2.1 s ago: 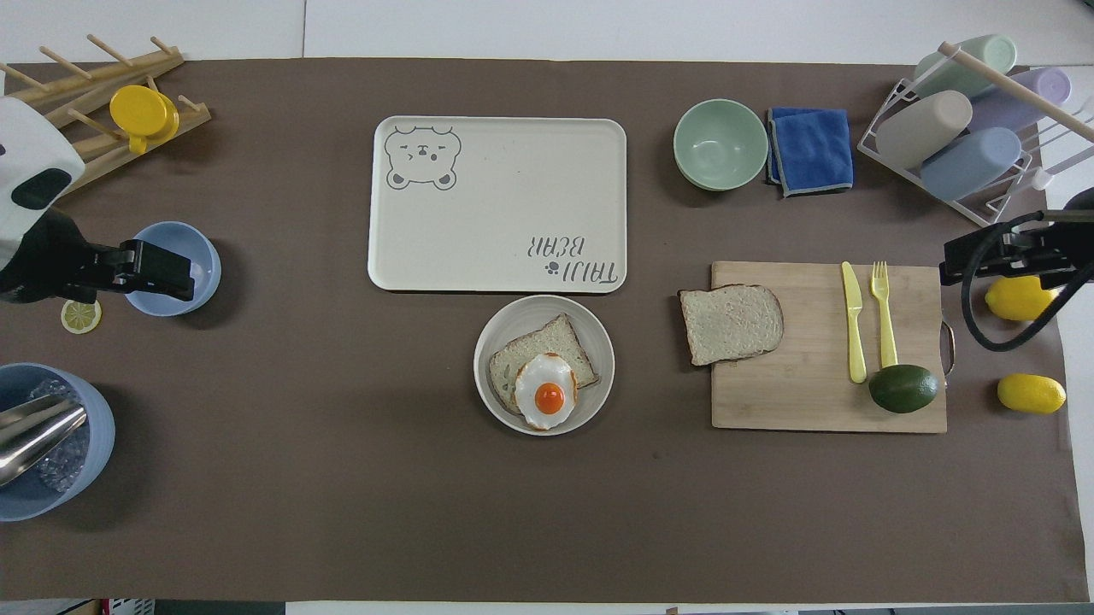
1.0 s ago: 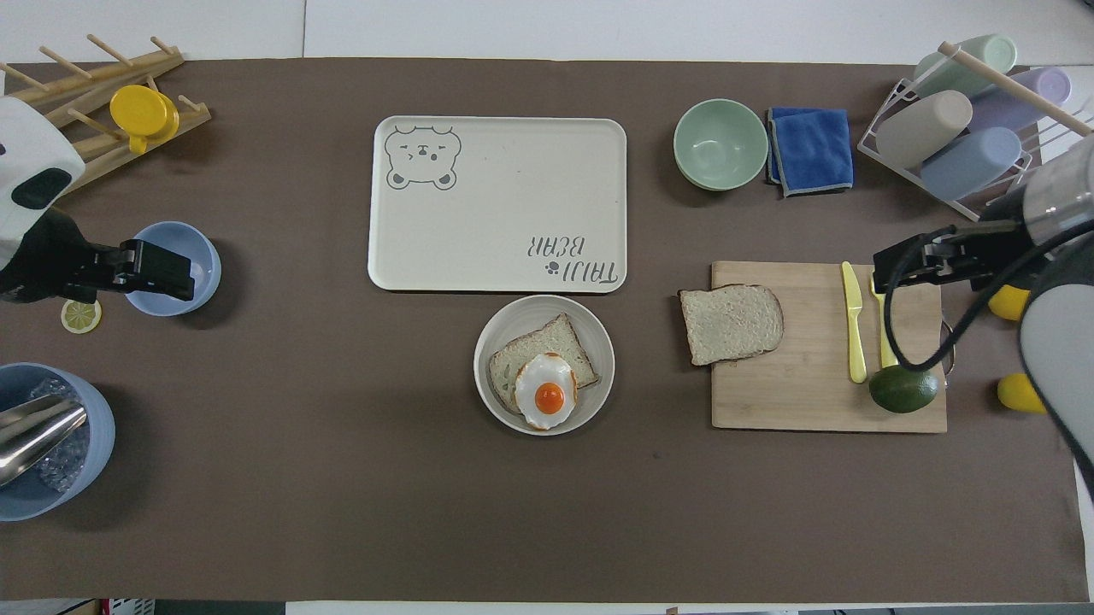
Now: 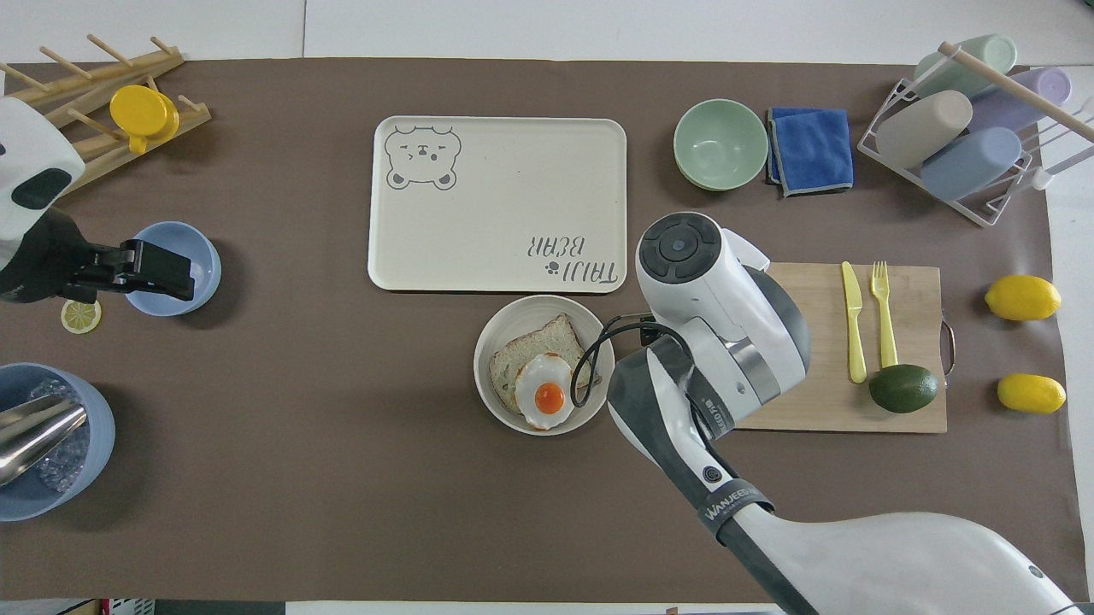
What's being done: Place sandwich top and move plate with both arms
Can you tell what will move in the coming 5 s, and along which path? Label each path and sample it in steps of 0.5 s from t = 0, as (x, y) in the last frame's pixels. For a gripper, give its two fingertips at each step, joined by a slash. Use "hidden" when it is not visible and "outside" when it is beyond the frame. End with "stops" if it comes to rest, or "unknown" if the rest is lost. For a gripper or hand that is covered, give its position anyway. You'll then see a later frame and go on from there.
plain bread slice: hidden hidden (732, 323) (732, 323) (731, 322) (710, 323) (640, 333) (576, 351) (557, 366) stops
robot's right gripper: (735, 337)/(671, 341) (738, 332)/(675, 338) (734, 336)/(674, 344) (741, 335)/(683, 346) (723, 338)/(699, 343) (690, 341)/(682, 343) (633, 354)/(626, 357) (587, 378)/(580, 380) (574, 384)/(564, 387) (566, 388)/(530, 398) (560, 375)/(510, 385)

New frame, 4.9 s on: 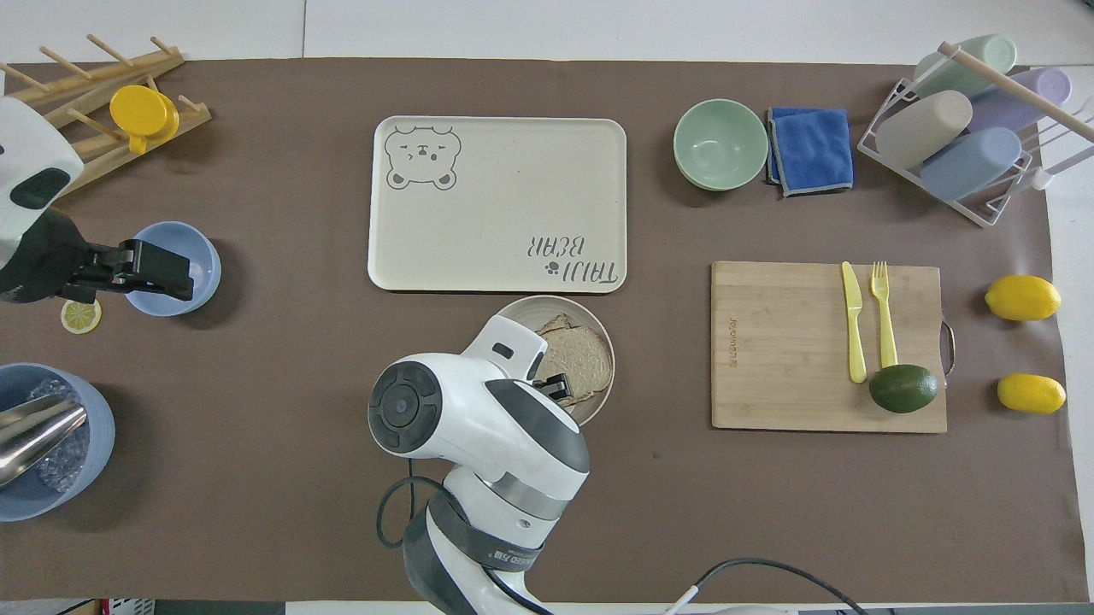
robot's left gripper: (182, 287)/(89, 291) (183, 287)/(89, 291) (263, 303)/(174, 309) (361, 321)/(282, 327) (444, 332)/(375, 342) (473, 345)/(418, 354) (487, 368)/(445, 376) (487, 374)/(458, 380) (485, 375)/(478, 376) (483, 373)/(478, 374) (479, 363)/(476, 364)
robot's right gripper: (554, 385)/(508, 398) (727, 295)/(647, 297) (928, 280)/(831, 280) (1001, 282)/(898, 284) (1040, 291)/(937, 294) (1050, 301)/(947, 302) (1067, 295)/(969, 292) (1062, 295)/(964, 293) (1053, 294)/(955, 293) (1052, 293)/(955, 293) (1064, 289)/(966, 287)

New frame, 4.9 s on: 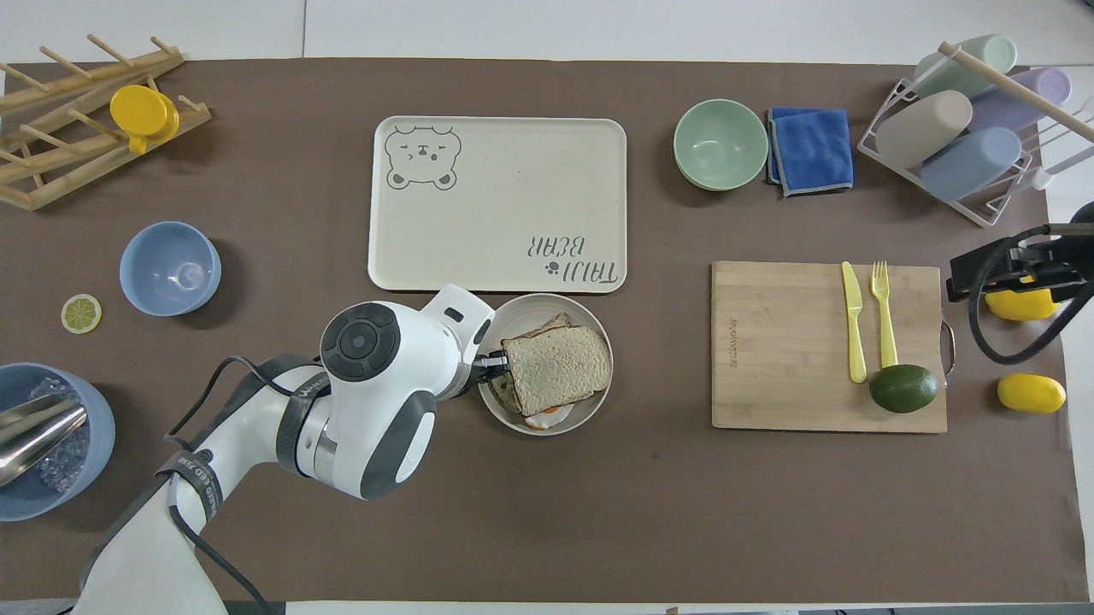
plain bread slice: (557, 369) (555, 353) (544, 332) (522, 281) (512, 237) (503, 204) stops
round white plate: (544, 364) (540, 353) (529, 332) (509, 285) (499, 240) (492, 207) stops
bread slice with fried egg: (542, 367) (538, 356) (527, 337) (505, 290) (497, 246) (490, 212) stops
robot's left gripper: (481, 368)/(477, 368) (471, 354)/(467, 355) (460, 337)/(456, 338) (438, 293)/(435, 294) (435, 228)/(432, 230) (428, 219)/(425, 220) (429, 215)/(424, 218) (430, 191)/(383, 212) (320, 205)/(249, 216) (188, 261)/(97, 265) (169, 313)/(72, 316)

